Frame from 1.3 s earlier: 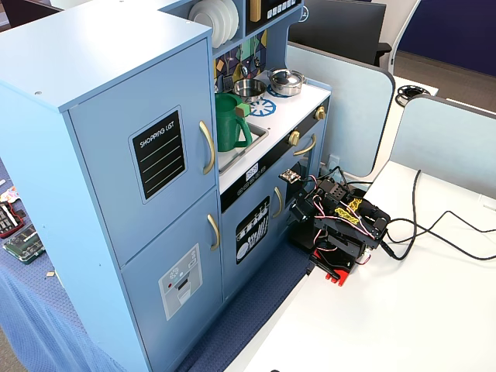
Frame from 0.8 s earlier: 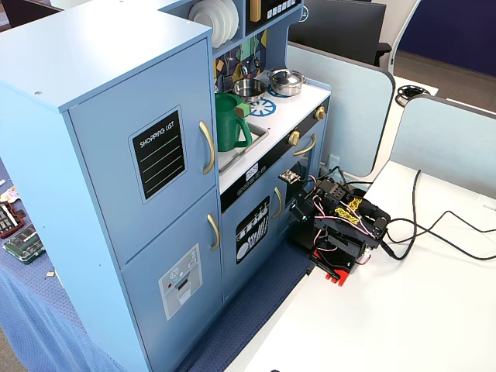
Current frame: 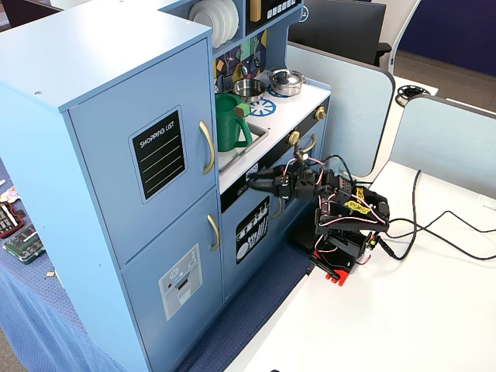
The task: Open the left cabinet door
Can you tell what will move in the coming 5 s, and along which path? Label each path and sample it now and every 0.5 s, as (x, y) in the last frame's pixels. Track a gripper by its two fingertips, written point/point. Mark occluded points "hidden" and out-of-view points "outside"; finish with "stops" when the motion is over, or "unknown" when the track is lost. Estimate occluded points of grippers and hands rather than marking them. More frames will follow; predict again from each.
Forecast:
blue cabinet door with shopping list: (154, 148) (154, 148) (154, 148) (161, 152) (168, 157) (169, 159) (169, 158) (171, 161) (180, 174) stops
black robot gripper: (248, 177)/(247, 184) (238, 150)/(237, 165) (221, 150)/(221, 168) (214, 162)/(217, 183) (222, 173)/(228, 196) (232, 162)/(236, 184) (238, 141)/(238, 160) (230, 149)/(230, 168) (236, 172)/(241, 194) (245, 169)/(247, 183) (278, 209)/(277, 215)

